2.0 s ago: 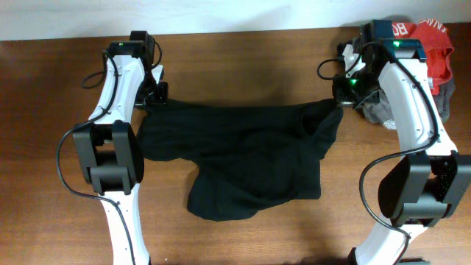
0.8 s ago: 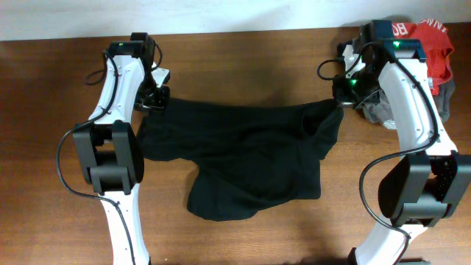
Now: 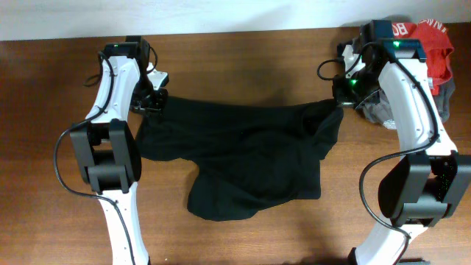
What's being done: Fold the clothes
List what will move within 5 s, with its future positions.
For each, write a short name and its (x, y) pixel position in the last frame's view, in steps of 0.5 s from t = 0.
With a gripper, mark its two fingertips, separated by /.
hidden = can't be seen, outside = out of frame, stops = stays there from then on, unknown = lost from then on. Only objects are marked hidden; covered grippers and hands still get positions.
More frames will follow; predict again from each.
black t-shirt: (245, 150) (245, 150) (248, 134) (254, 113) (232, 113) (240, 137) (244, 140) (240, 134) stops
robot's left gripper: (153, 115)/(162, 116) (157, 113)/(158, 113) (142, 67)/(143, 67) (123, 37)/(123, 37) (63, 42)/(64, 43) (85, 64)/(86, 64) (120, 76)/(120, 76) (137, 68)/(137, 68) (144, 62)/(144, 62) (125, 66)/(157, 65) (117, 64)/(153, 62)
robot's right gripper: (337, 104)/(337, 104) (337, 104)/(337, 104) (343, 86)/(343, 86) (375, 62)/(375, 62) (422, 109)/(422, 109) (426, 116)/(426, 116) (363, 79)/(363, 79) (321, 49)/(321, 49) (304, 43)/(304, 43) (292, 46)/(321, 43) (301, 52)/(334, 51)

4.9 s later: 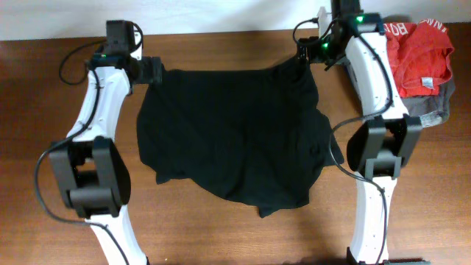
robot's left gripper: (120, 71)/(155, 70) (98, 61)/(143, 59) (94, 109)/(141, 108) (107, 149)/(150, 140) (142, 192)/(171, 180) (155, 190)/(173, 183) (151, 172)/(168, 167) (156, 188)/(156, 188) (137, 177)/(137, 177) (134, 174)/(134, 174) (134, 174)/(134, 174)
robot's right gripper: (296, 59)/(327, 58) (328, 49)/(371, 48) (348, 83)/(396, 83) (333, 164)/(375, 170) (317, 188)/(341, 193) (313, 185)/(337, 190) (312, 183)/(336, 189) (312, 182)/(335, 188) (314, 194)/(337, 199) (299, 203)/(317, 205) (294, 202)/(307, 204)

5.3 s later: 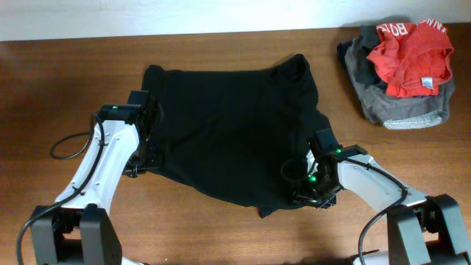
robot's left gripper: (134, 173)/(134, 173) (134, 172)/(134, 172) (133, 171)/(133, 171) (133, 167)/(134, 167) (133, 166)/(134, 166) (134, 166)/(134, 166) (129, 178)/(130, 178) (124, 173)/(124, 173) (119, 178)/(119, 178) (121, 170)/(121, 170) (131, 162)/(131, 161)
robot's right gripper: (293, 201)/(306, 204) (313, 209)/(313, 209) (314, 159)/(314, 159) (306, 148)/(320, 150) (297, 179)/(311, 180) (299, 185)/(300, 185) (321, 190)/(321, 190) (334, 192)/(334, 192) (345, 193)/(345, 193) (343, 168)/(344, 168) (332, 147)/(333, 147)

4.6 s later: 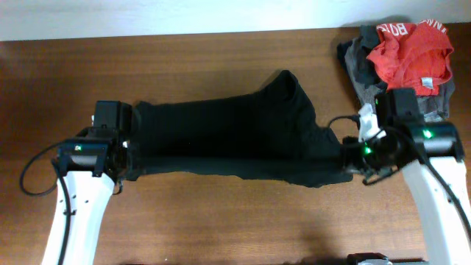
robot's left gripper: (122, 167)/(122, 167) (133, 160)/(133, 160) (143, 159)/(143, 159) (138, 157)/(150, 154) (121, 144)/(153, 137) (124, 93)/(161, 92) (129, 95)/(156, 95) (142, 100)/(151, 101) (145, 98)/(146, 98) stops
robot's right gripper: (341, 161)/(341, 161) (331, 145)/(331, 145) (326, 140)/(326, 140) (321, 141)/(328, 142) (323, 128)/(336, 129) (317, 82)/(343, 82) (294, 89)/(317, 86) (296, 88)/(316, 85) (293, 75)/(309, 74) (292, 86)/(303, 88) (298, 87)/(298, 87)

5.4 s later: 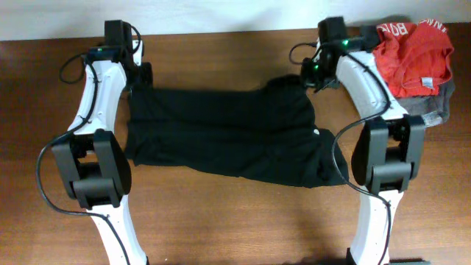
black t-shirt: (238, 133) (241, 137) (244, 141) (245, 146) (244, 149) (244, 150) (244, 150) (244, 150) (244, 150) (243, 150) (225, 148)
robot's left gripper: (140, 82)/(140, 82) (137, 96)/(137, 96) (135, 111)/(136, 111) (135, 113)/(135, 113) (136, 128)/(137, 128) (139, 147)/(145, 147) (128, 146)/(143, 144) (133, 138)/(150, 134) (128, 146)/(146, 144) (144, 146)/(145, 146) (111, 133)/(112, 133)
robot's right gripper: (309, 82)/(309, 82) (323, 88)/(323, 88) (335, 91)/(335, 91) (332, 116)/(332, 116) (327, 135)/(327, 135) (331, 145)/(336, 146) (329, 149)/(336, 150) (321, 140)/(329, 142) stops

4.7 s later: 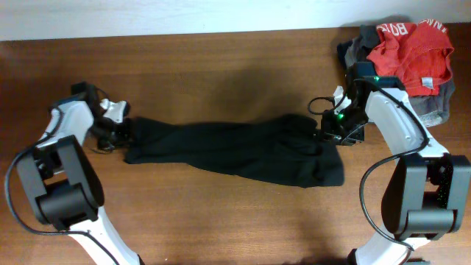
black t-shirt: (241, 149) (213, 146) (233, 147) (239, 148) (238, 148) (238, 148) (238, 148) (236, 148) (235, 148) (241, 147) (265, 148)
robot's left gripper: (136, 143)/(137, 143) (110, 129)/(111, 128) (157, 119)/(158, 119) (194, 123)/(195, 124) (196, 122)/(225, 130) (177, 107)/(208, 113) (173, 107)/(204, 112) (172, 108)/(203, 113) (172, 108)/(203, 113) (167, 109)/(199, 115) (155, 108)/(189, 115)
robot's right gripper: (320, 140)/(330, 142) (319, 140)/(331, 142) (319, 139)/(331, 141) (319, 139)/(331, 141) (319, 139)/(331, 142) (305, 150)/(318, 154) (290, 158)/(308, 166) (278, 146)/(289, 153) (277, 146)/(283, 150) (291, 150)/(291, 150) (328, 144)/(328, 144)

